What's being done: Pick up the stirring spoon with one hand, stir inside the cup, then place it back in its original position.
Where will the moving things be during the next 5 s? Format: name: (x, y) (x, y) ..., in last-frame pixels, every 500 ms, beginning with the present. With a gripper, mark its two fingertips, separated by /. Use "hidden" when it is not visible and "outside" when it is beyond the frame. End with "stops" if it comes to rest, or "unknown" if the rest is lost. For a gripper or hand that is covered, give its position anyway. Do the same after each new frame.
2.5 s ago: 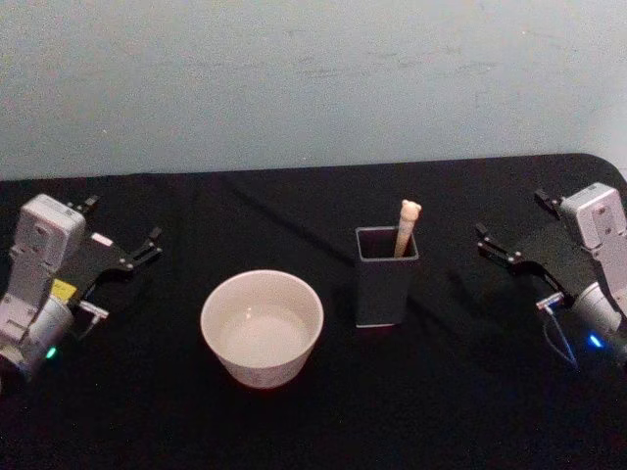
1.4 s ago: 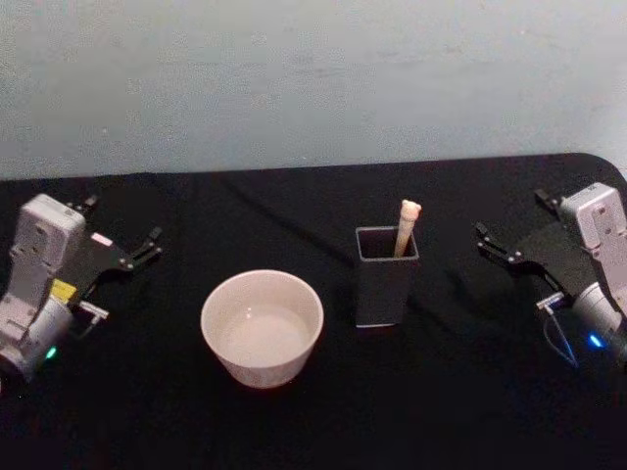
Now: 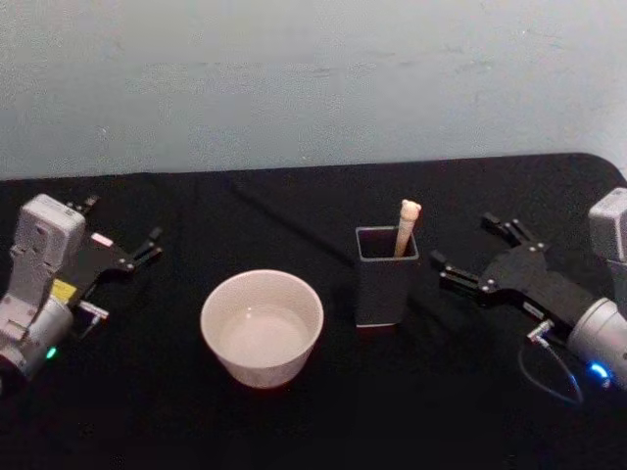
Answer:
metal spoon with bear-topped cream handle: (398, 258) (398, 258) (398, 258) (398, 258) (398, 258) (398, 258) (398, 257) (399, 257) (398, 257) (399, 250) (405, 225)
robot's right gripper: (436, 256)/(486, 220) (411, 249)/(459, 215) (389, 235)/(436, 202) (387, 231)/(433, 199) (386, 230)/(432, 199) (388, 228)/(431, 200) (399, 221)/(420, 206) (406, 218)/(416, 211) (404, 218)/(415, 211) (405, 209)/(415, 202) (415, 182)/(425, 176)

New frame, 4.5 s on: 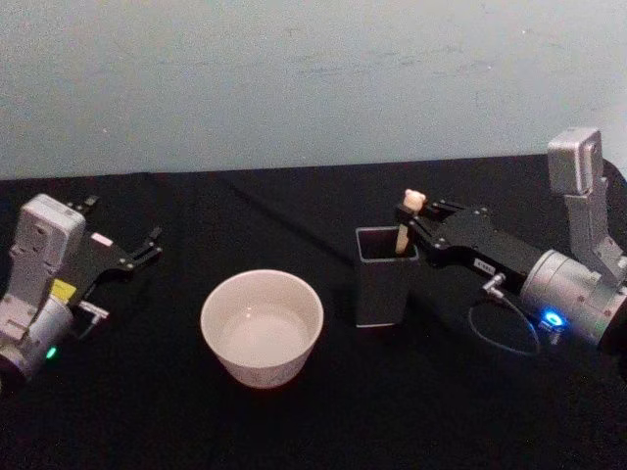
metal spoon with bear-topped cream handle: (399, 250) (405, 225) (404, 190) (385, 168) (341, 194) (310, 232) (292, 258) (280, 280) (269, 303) (260, 309) (255, 292)
robot's right gripper: (405, 209)/(415, 202) (415, 182)/(425, 176) (419, 143)/(429, 138) (398, 121)/(408, 116) (348, 147)/(358, 141) (313, 190)/(322, 183) (294, 218)/(304, 209) (281, 241)/(290, 232) (267, 265)/(276, 255) (243, 286)/(252, 275) (226, 267)/(235, 256)

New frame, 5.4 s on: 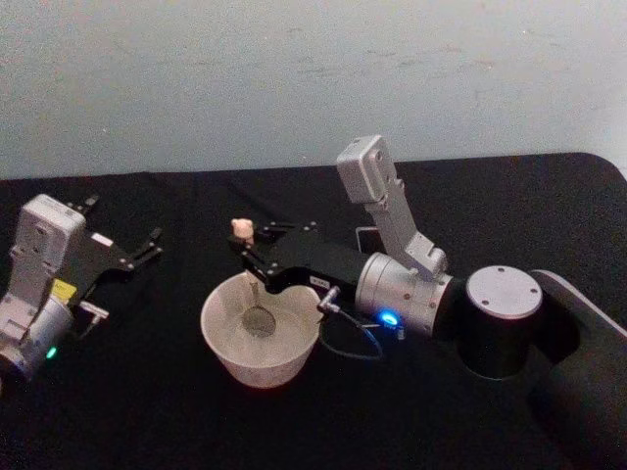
metal spoon with bear-topped cream handle: (252, 278) (282, 275) (287, 304) (259, 311) (243, 298) (251, 271) (273, 264) (274, 288) (276, 312) (275, 300) (274, 288)
robot's right gripper: (237, 239)/(247, 230) (271, 235)/(280, 226) (280, 268)/(289, 257) (252, 274)/(260, 263) (231, 261)/(240, 251) (244, 227)/(253, 219) (275, 220)/(284, 212) (296, 243)/(304, 234) (272, 276)/(280, 266) (242, 277)/(250, 266) (242, 250)/(251, 241)

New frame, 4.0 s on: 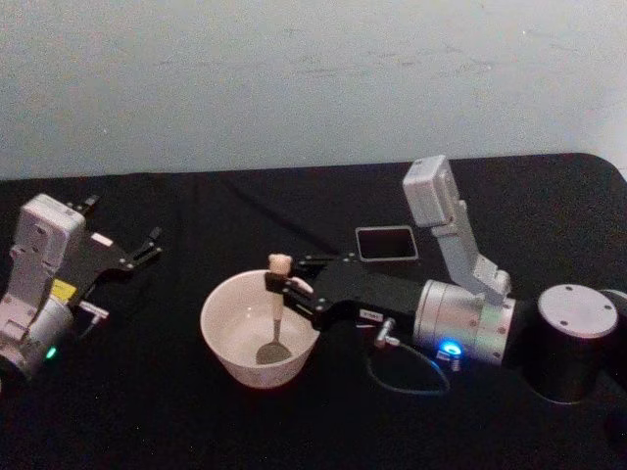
metal spoon with bear-topped cream handle: (276, 312) (275, 300) (274, 288) (273, 276) (265, 293) (257, 309) (254, 308) (257, 280) (273, 273) (275, 286) (275, 283)
robot's right gripper: (272, 276)/(280, 266) (242, 277)/(250, 266) (242, 250)/(251, 241) (269, 241)/(278, 231) (290, 260)/(298, 249) (269, 292)/(276, 281) (237, 277)/(245, 266) (241, 243)/(250, 233) (272, 241)/(280, 232) (273, 262)/(281, 251) (272, 249)/(280, 239)

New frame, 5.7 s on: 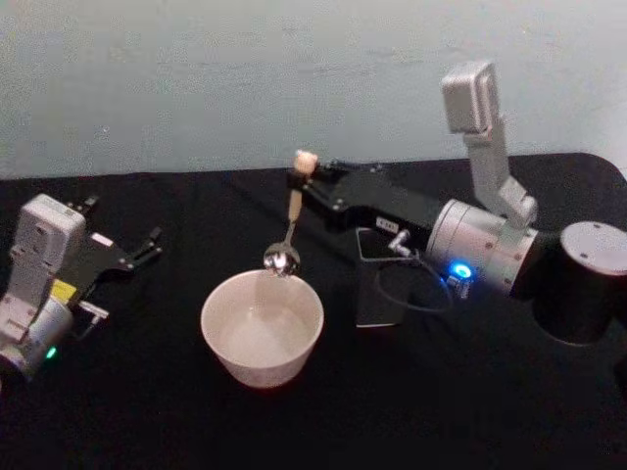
metal spoon with bear-topped cream handle: (292, 213) (322, 190) (360, 176) (382, 181) (400, 190) (392, 227) (388, 258) (389, 260) stops
robot's right gripper: (296, 174)/(306, 166) (331, 144)/(341, 137) (373, 133)/(383, 126) (409, 131)/(419, 125) (412, 149)/(422, 142) (397, 192)/(406, 185) (389, 220)/(399, 212) (390, 223)/(399, 216) stops

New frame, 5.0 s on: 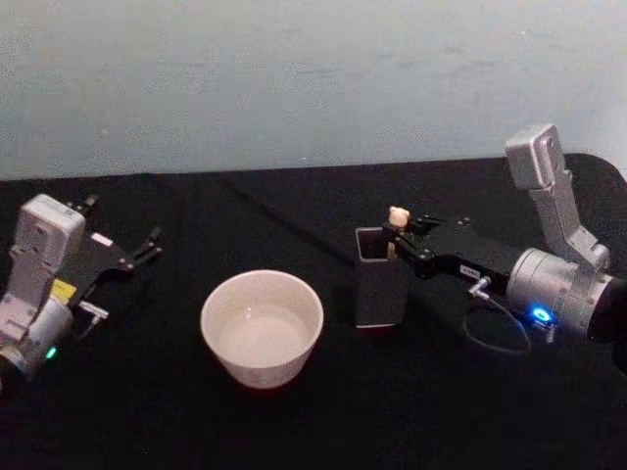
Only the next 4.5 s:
robot's right gripper: (391, 228)/(401, 221) (386, 230)/(403, 217) (375, 238)/(412, 210) (376, 235)/(419, 203) (430, 146)/(489, 127) (464, 198)/(525, 183) (464, 227)/(523, 212) stops

